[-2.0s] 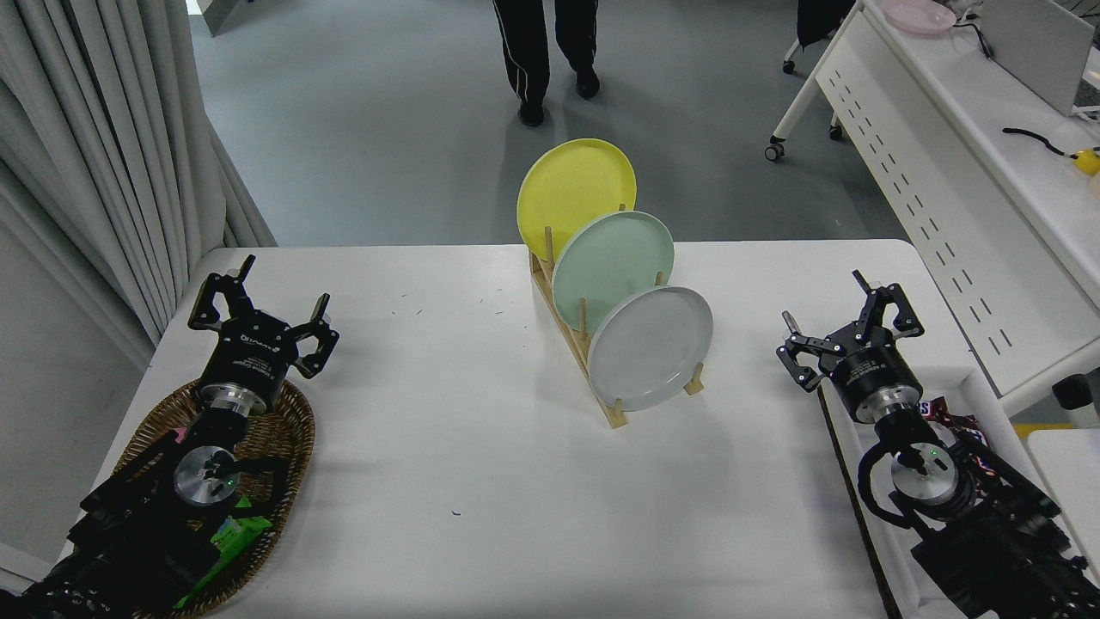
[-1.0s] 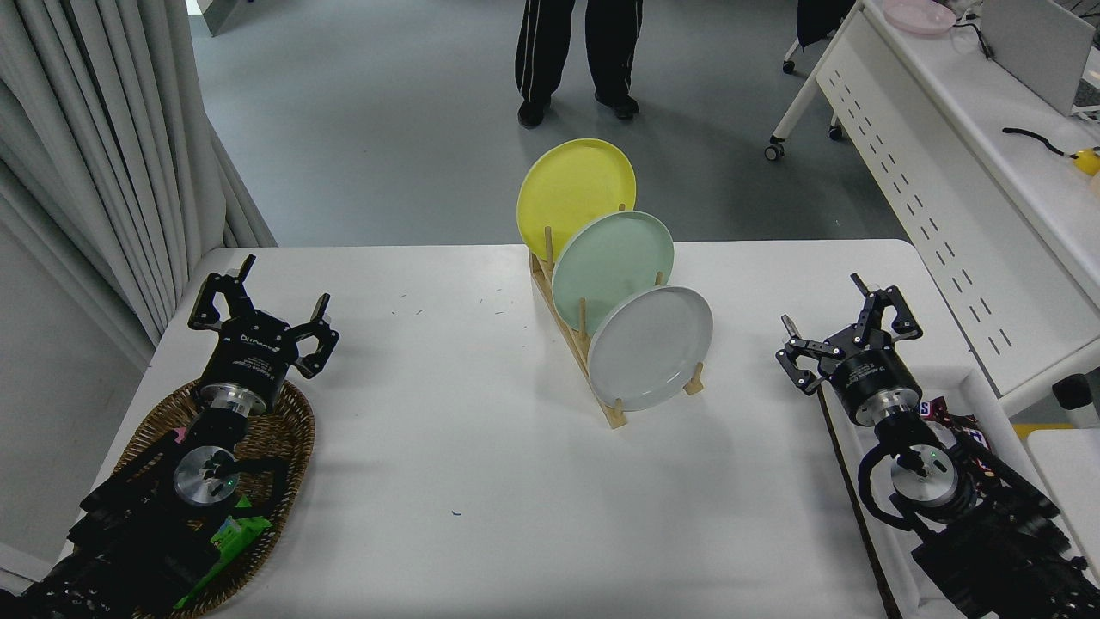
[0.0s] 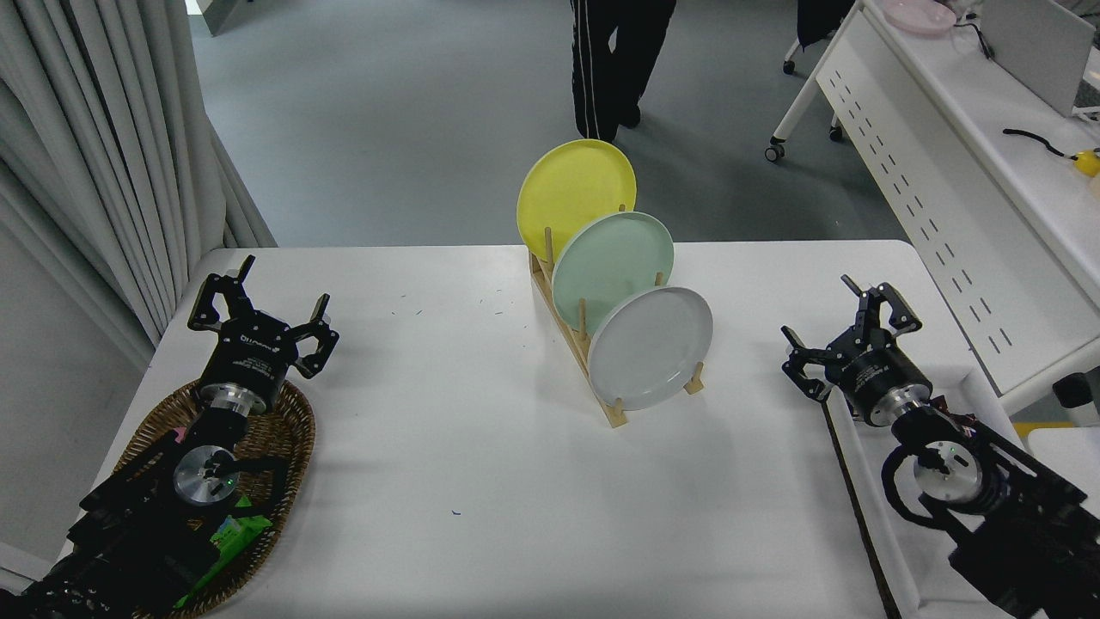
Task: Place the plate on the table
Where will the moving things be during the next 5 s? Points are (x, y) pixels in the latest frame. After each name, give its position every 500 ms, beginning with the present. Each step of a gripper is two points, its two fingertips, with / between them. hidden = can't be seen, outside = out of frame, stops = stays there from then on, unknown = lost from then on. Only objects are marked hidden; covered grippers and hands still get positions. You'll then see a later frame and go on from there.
robot's right gripper: (851, 279)/(795, 325) (850, 255)/(812, 319) (815, 260)/(798, 332) (731, 244)/(729, 315) (682, 249)/(680, 320) (669, 251)/(665, 321) (663, 256)/(660, 296) (662, 260)/(660, 291) (662, 268)/(660, 288) (661, 273)/(661, 285) (659, 278)/(659, 278)

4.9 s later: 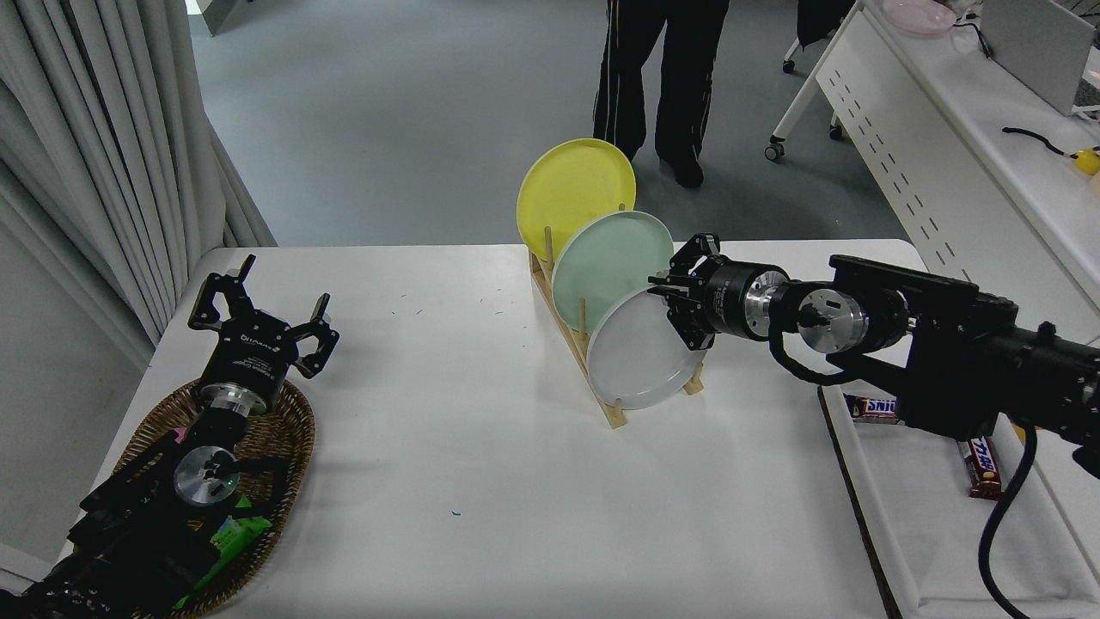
grey plate: (648, 347) (640, 351) (651, 304) (636, 300) (637, 411) (631, 500) (591, 529) (562, 519) (555, 519) (564, 531) (567, 535)
robot's right gripper: (659, 277)/(659, 277) (658, 279)/(658, 279) (673, 230)/(673, 230) (666, 221)/(666, 221) (670, 333)/(670, 333) (685, 449)/(685, 449) (650, 482)/(650, 482) (622, 479)/(622, 479) (620, 488)/(620, 488) (627, 498)/(627, 498) (629, 499)/(629, 499)

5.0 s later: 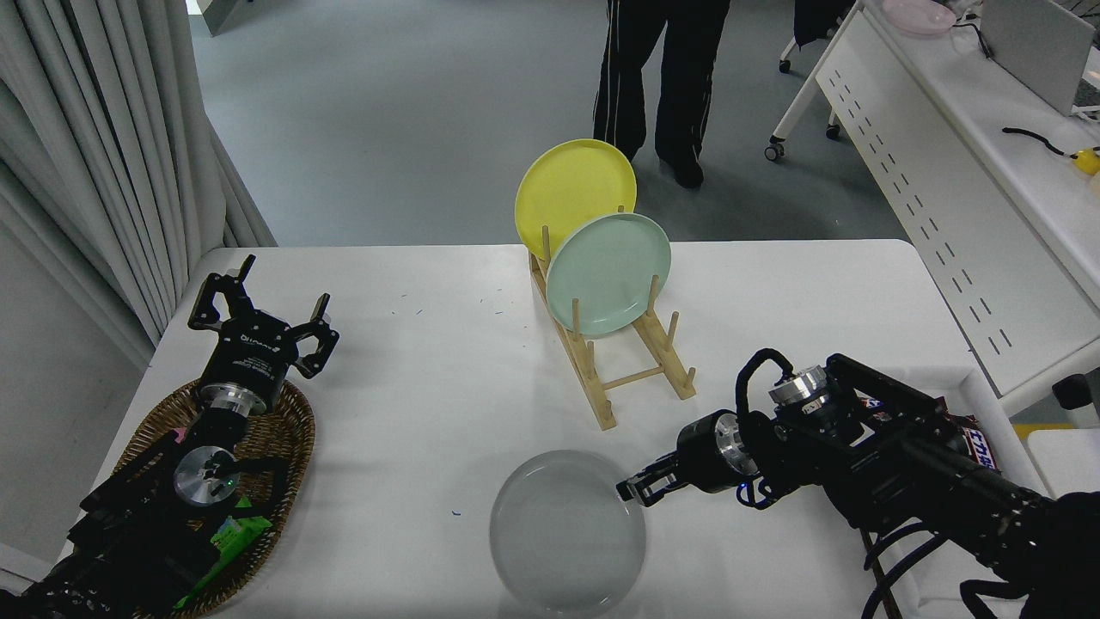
robot's right gripper: (629, 499)/(629, 499) (631, 499)/(631, 499) (656, 478)/(612, 507) (638, 463)/(596, 494) (571, 376)/(540, 427) (596, 293)/(558, 351) (728, 181)/(665, 227) (853, 124)/(775, 170) (877, 163)/(814, 217) (863, 254)/(808, 303) (856, 278)/(799, 322)

